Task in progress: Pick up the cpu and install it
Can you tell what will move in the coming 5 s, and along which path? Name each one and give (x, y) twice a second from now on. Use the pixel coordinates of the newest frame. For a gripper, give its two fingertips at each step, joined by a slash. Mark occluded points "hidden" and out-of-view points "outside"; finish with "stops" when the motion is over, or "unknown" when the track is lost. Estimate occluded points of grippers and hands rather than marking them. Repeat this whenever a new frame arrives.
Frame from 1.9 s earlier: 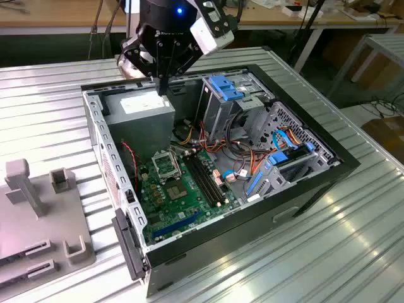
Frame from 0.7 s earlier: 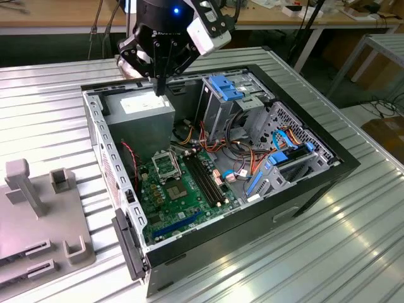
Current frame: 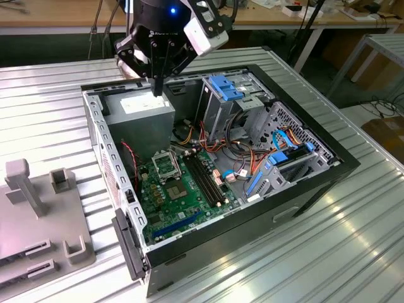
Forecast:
gripper: (157, 93)/(156, 93) (155, 93)/(155, 93) (154, 93)/(154, 93) (153, 93)/(153, 93) (153, 94)/(152, 94) (151, 94)/(151, 94) (150, 94)/(150, 94) (149, 94)/(149, 94) stops

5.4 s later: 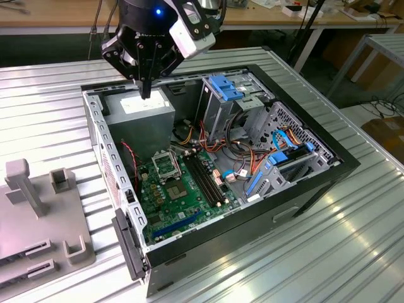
gripper: (145, 95)/(144, 95) (144, 95)/(144, 95) (143, 96)/(143, 96) (142, 96)/(142, 96) (141, 96)/(141, 96) (140, 96)/(139, 96) (138, 97)/(138, 97) (137, 97)/(136, 97) (134, 97)/(134, 97) (132, 98)/(132, 98) (130, 98)/(130, 98)

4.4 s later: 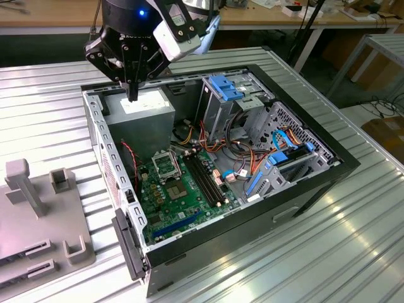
gripper: (133, 98)/(132, 98) (131, 98)/(130, 98) (129, 98)/(128, 98) (127, 99)/(127, 99) (125, 99)/(124, 99) (123, 99)/(123, 99) (122, 100)/(121, 100) (120, 100)/(120, 100) (119, 100)/(118, 100) (117, 101)/(116, 101) (115, 101)/(115, 101)

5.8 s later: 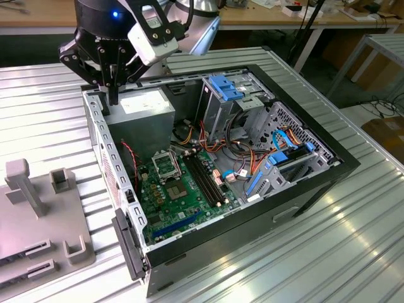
gripper: (113, 101)/(112, 101) (111, 102)/(110, 102) (109, 102)/(109, 102) (107, 102)/(107, 102) (106, 103)/(106, 103) (104, 103)/(104, 103) (103, 103)/(102, 103) (101, 103)/(101, 104) (99, 104)/(99, 104) (98, 104)/(97, 104) (96, 104)/(96, 105)

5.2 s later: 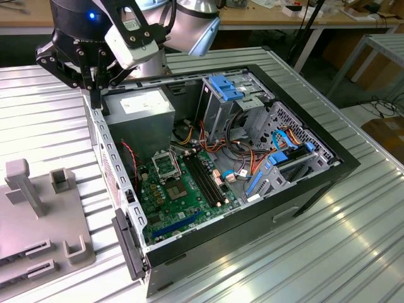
gripper: (95, 105)/(95, 105) (93, 105)/(93, 105) (92, 105)/(91, 105) (90, 106)/(90, 106) (89, 106)/(88, 106) (87, 106)/(86, 106) (85, 107)/(85, 107) (84, 107)/(83, 107) (81, 107)/(81, 107) (80, 108)/(79, 108) (78, 108)/(78, 108)

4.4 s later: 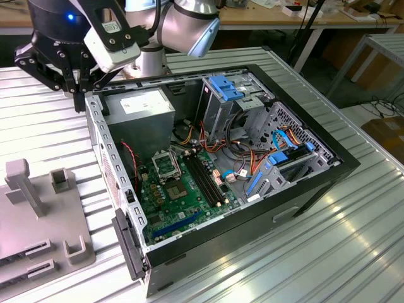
gripper: (80, 107)/(80, 107) (78, 108)/(78, 108) (77, 108)/(76, 108) (75, 108)/(75, 108) (73, 109)/(72, 109) (71, 109)/(71, 109) (69, 110)/(68, 110) (60, 111)/(59, 111) (44, 114)/(44, 114) (33, 116)/(33, 116) (29, 116)/(29, 116)

